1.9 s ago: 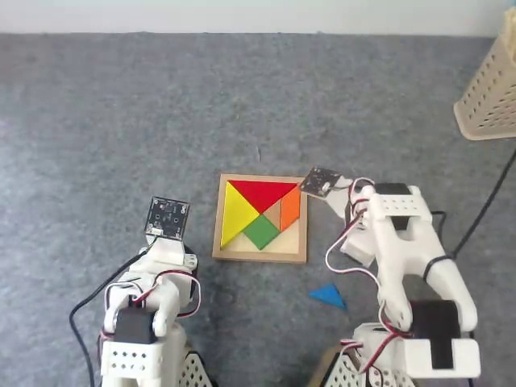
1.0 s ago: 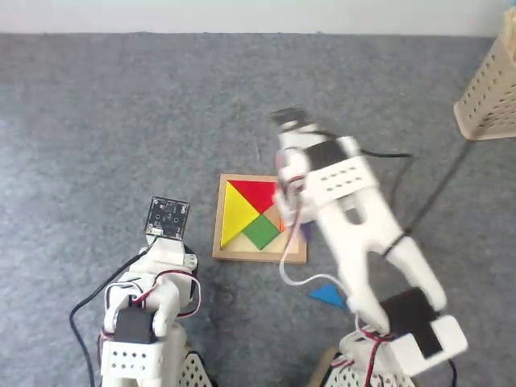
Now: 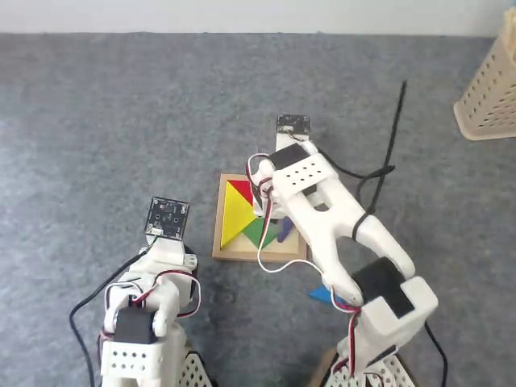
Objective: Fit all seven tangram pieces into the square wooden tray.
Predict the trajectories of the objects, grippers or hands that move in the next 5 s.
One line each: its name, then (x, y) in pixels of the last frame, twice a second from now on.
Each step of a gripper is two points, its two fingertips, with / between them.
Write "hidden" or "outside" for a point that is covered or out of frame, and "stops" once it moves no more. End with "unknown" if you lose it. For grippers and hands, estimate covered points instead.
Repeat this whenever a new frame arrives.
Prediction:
purple triangle tangram piece: (286, 227) (295, 224) (299, 224) (285, 240) hidden hidden (285, 240) stops
right gripper: (274, 221)/(291, 222) (310, 205)/(326, 204) (314, 211)/(326, 208) (298, 233)/(306, 230) (288, 249)/(295, 245) (282, 261)/(289, 255) (287, 259)/(293, 254) (296, 243)/(302, 239) (305, 227)/(312, 224) (321, 226)/(329, 223) (327, 269)/(336, 260)

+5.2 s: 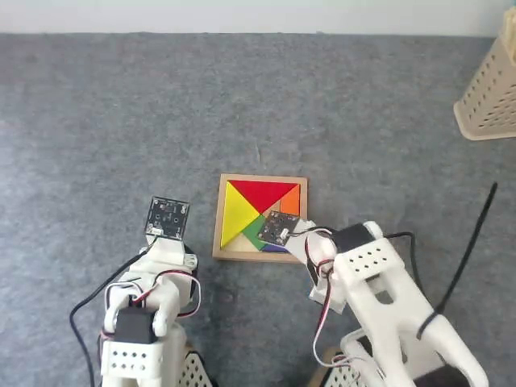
blue triangle tangram piece: hidden hidden hidden (331, 295) (317, 271) (299, 249) hidden hidden hidden (254, 235) (253, 233)
right gripper: (325, 295)/(335, 282) (322, 302)/(333, 285) (324, 300)/(333, 286) (325, 299)/(332, 287) (310, 274)/(317, 262) (279, 251)/(286, 240) (245, 249)/(252, 238) (239, 248)/(245, 237) (246, 240)/(253, 228) (247, 237)/(256, 224) (256, 231)/(264, 220)

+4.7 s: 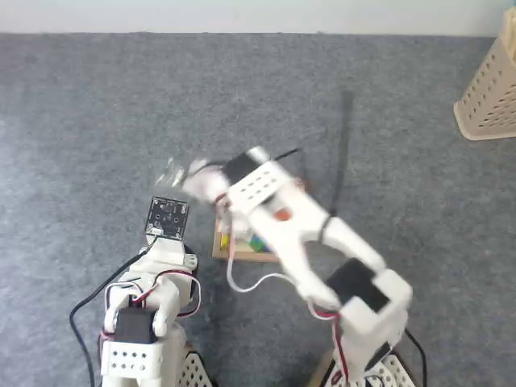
blue triangle tangram piece: (254, 235) (253, 232) (252, 231) (252, 231) (252, 231) (247, 238) (242, 246) stops
right gripper: (246, 236)/(256, 223) (263, 227)/(270, 219) (259, 227)/(266, 222) (249, 233)/(256, 227) (260, 225)/(266, 219) (253, 231)/(259, 226) (247, 240)/(254, 234) (248, 248)/(255, 242) (250, 256)/(256, 251) (247, 256)/(254, 250) (245, 256)/(251, 250)

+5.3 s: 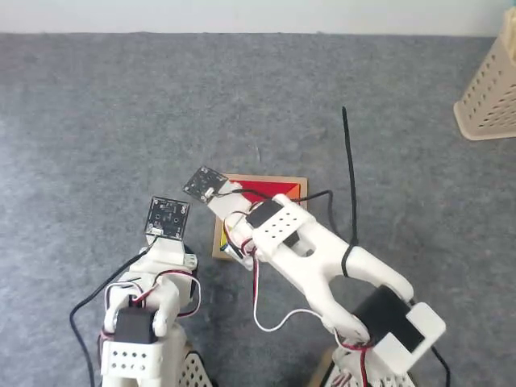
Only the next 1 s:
right gripper: (244, 256)/(250, 250) (268, 236)/(275, 231) (343, 266)/(350, 262)

